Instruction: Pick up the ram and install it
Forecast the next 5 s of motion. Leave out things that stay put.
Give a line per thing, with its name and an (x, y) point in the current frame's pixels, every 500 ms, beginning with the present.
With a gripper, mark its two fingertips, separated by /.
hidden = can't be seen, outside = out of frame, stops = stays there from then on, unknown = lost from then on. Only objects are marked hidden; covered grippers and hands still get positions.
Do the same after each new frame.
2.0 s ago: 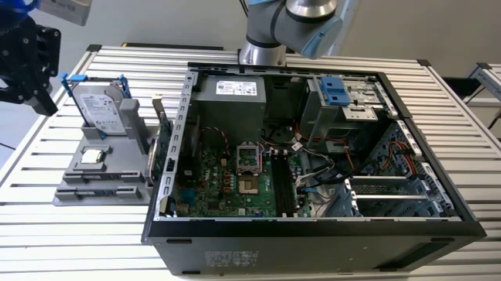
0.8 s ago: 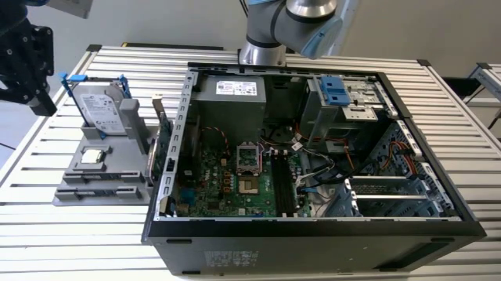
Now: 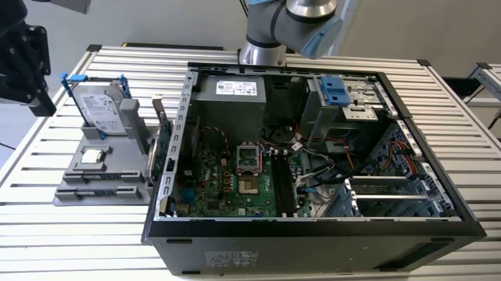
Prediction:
gripper: (46, 113)/(46, 113) (46, 114)/(46, 114) (46, 114)/(46, 114) (46, 114)/(46, 114) (47, 114)/(47, 114) (49, 113)/(49, 113) (50, 112)/(50, 112) (50, 112)/(50, 112) (50, 112)/(50, 112) (50, 112)/(50, 112) (57, 85)/(33, 129)

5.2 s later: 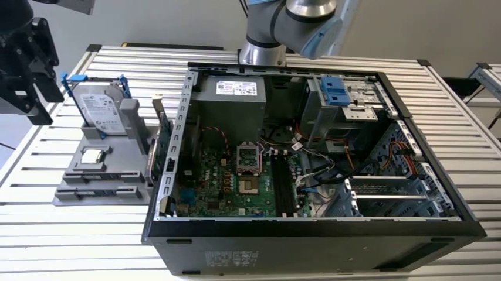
gripper: (57, 85)/(33, 129) (59, 85)/(34, 130) (61, 85)/(33, 130) (62, 86)/(34, 130) (63, 87)/(35, 131) (66, 90)/(38, 134) (66, 91)/(39, 135) (66, 92)/(40, 136) (67, 92)/(40, 136) (67, 93)/(42, 137) (69, 95)/(44, 139)

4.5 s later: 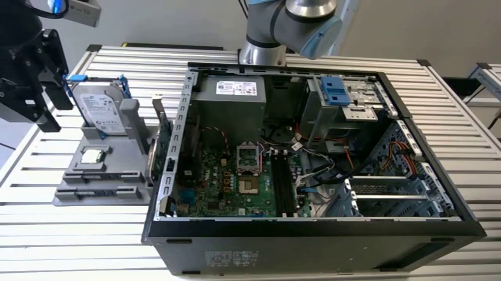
gripper: (67, 93)/(42, 137) (69, 95)/(44, 139) (70, 98)/(45, 141) (71, 100)/(47, 143) (73, 101)/(50, 145) (75, 104)/(52, 147) (77, 107)/(55, 149) (79, 109)/(57, 152) (80, 112)/(59, 154) (82, 115)/(62, 157) (83, 116)/(63, 159)

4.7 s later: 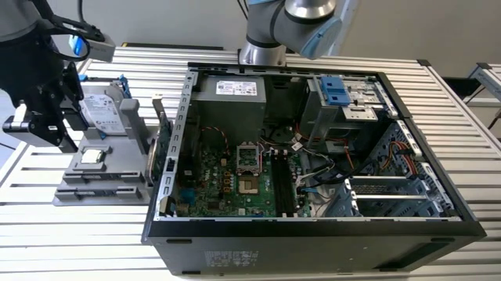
gripper: (82, 115)/(62, 158) (83, 117)/(64, 160) (85, 121)/(66, 163) (87, 125)/(68, 168) (87, 129)/(69, 172) (88, 133)/(70, 176) (90, 136)/(72, 179) (91, 139)/(74, 182) (92, 142)/(75, 185) (93, 145)/(76, 188) (94, 148)/(77, 191)

